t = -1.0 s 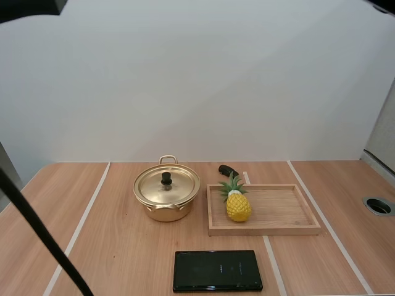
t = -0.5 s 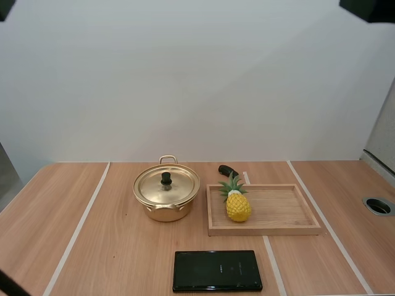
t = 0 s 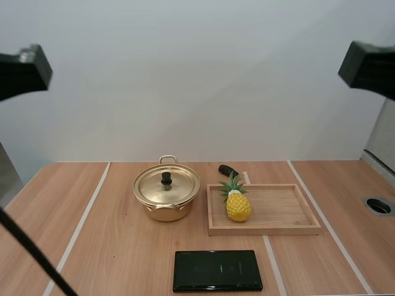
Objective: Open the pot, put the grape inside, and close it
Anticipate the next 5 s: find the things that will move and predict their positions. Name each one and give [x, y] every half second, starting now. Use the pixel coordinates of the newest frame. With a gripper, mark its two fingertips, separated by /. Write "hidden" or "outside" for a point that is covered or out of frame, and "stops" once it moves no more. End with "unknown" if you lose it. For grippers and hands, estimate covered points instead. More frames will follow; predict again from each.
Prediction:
robot's left gripper: outside [69, 135]/[69, 135] [81, 161]/[81, 161] [121, 174]/[121, 174] [122, 179]/[122, 179] [113, 198]/[113, 198] [111, 211]/[111, 211] [111, 211]/[111, 211] [110, 208]/[110, 208] [113, 209]/[113, 209] [123, 211]/[123, 211]
robot's right gripper: outside [320, 151]/[320, 151] [314, 156]/[314, 156] [298, 174]/[298, 174] [290, 202]/[290, 202] [289, 215]/[289, 215] stops

